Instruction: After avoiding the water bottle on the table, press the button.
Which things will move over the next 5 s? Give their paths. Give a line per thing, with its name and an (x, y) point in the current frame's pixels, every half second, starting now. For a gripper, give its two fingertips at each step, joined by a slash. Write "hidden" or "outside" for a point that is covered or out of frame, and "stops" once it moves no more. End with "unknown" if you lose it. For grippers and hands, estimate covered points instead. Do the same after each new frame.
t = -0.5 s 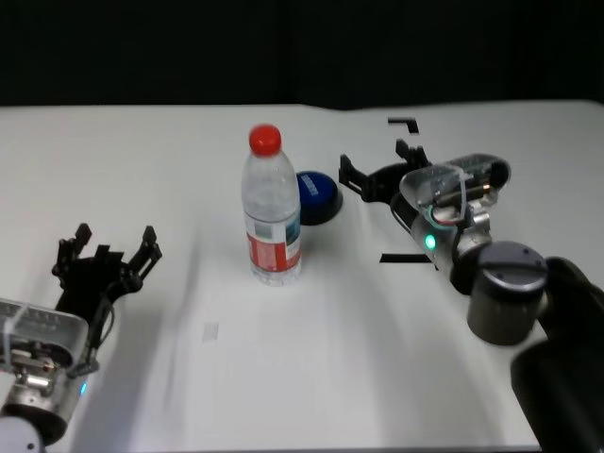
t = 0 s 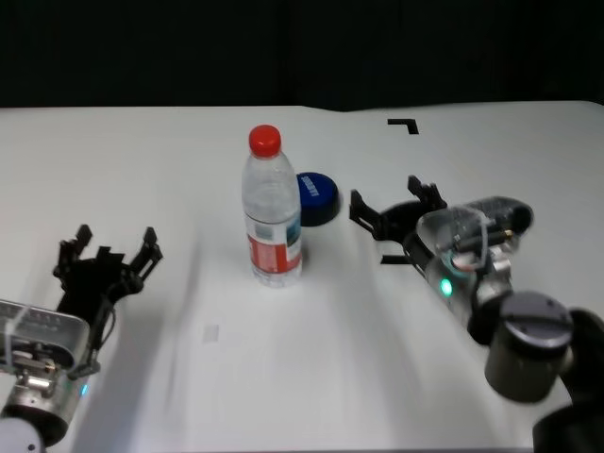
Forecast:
robot's right gripper: (353, 188)/(407, 176) (355, 224)/(410, 212) (352, 247)/(407, 234) (353, 256)/(409, 243) stops

